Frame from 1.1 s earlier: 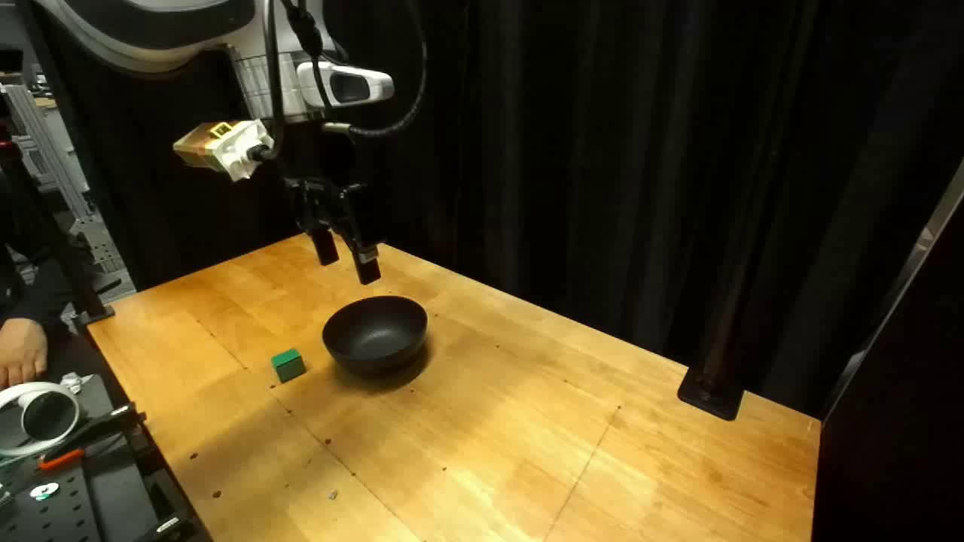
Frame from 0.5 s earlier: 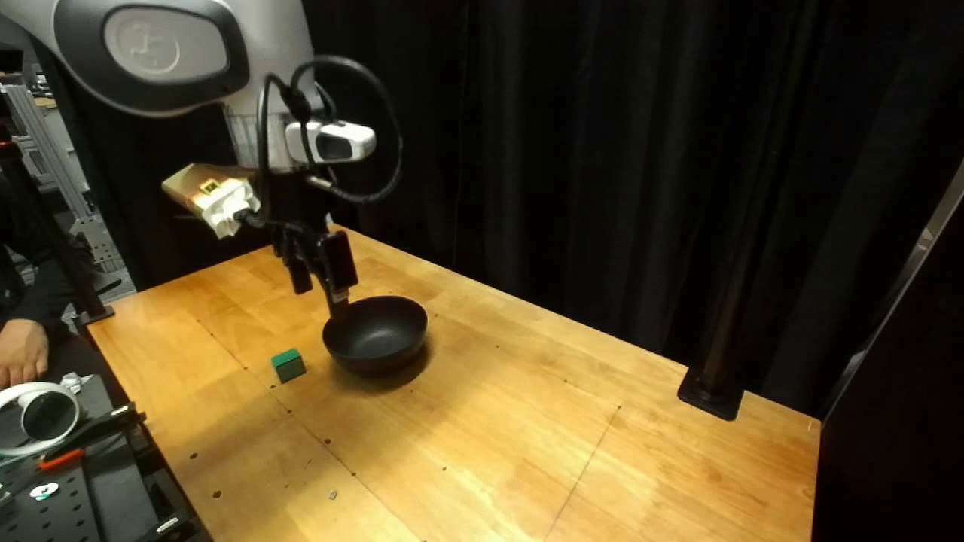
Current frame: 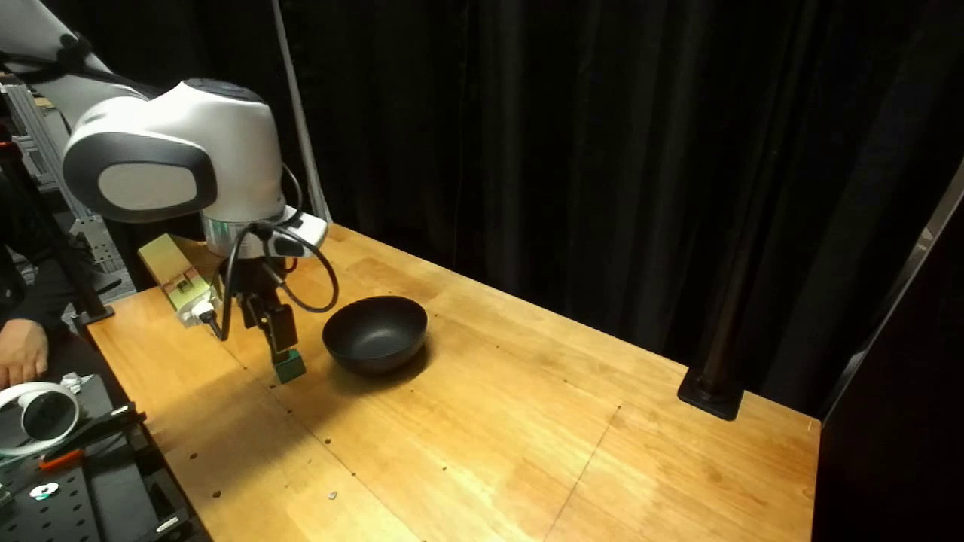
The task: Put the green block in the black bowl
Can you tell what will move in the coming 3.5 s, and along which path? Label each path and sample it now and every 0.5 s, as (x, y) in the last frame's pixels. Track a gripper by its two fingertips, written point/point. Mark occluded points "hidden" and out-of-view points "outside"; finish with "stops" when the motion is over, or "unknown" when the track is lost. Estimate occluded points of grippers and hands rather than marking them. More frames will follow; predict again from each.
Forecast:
green block: (288, 364) (288, 364) (288, 364) (304, 370) (331, 363) (318, 350) (333, 316) (377, 325)
gripper: (281, 361)/(254, 329) (288, 375)/(262, 346) (296, 385)/(277, 366) (314, 380)/(306, 370) (341, 371)/(333, 362) (328, 359)/(321, 351) (343, 309)/(337, 304) (362, 281)/(348, 272)

